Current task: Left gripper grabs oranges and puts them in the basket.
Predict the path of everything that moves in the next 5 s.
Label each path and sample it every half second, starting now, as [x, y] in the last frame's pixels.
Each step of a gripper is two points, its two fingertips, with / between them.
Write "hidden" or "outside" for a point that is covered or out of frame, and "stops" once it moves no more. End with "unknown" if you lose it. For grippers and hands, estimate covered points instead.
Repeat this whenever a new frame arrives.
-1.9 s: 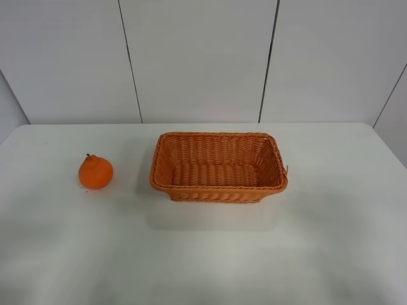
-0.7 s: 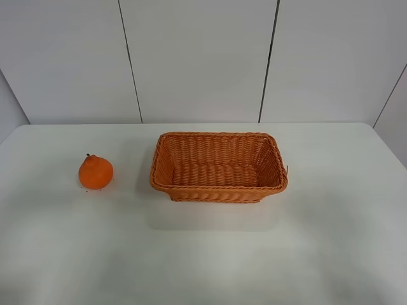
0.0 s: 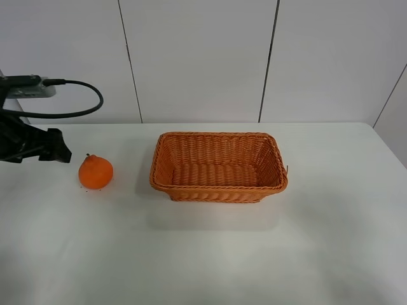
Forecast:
orange with stem: [95, 172] [95, 172] [95, 172] [95, 173] [92, 168] [85, 145] [142, 125] [193, 133] [212, 152] [209, 159] [210, 160]
black left gripper: [69, 163]/[71, 154] [97, 160]/[100, 152] [106, 166]/[113, 158] [102, 173]/[113, 163] [96, 172]/[110, 159] [90, 149]/[101, 130] [147, 132]/[154, 112] [197, 140]/[206, 122] [215, 158]/[227, 144] [212, 165]/[225, 154] [215, 166]/[225, 154]

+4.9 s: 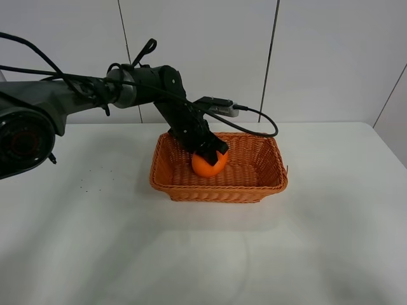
black left gripper: [214, 166]/[225, 154] [220, 166]/[225, 153] [223, 152]/[227, 140] [206, 149]/[212, 134] [152, 122]/[157, 109] [98, 94]/[102, 83] [44, 66]/[46, 58] [24, 57]/[27, 49] outside outside outside

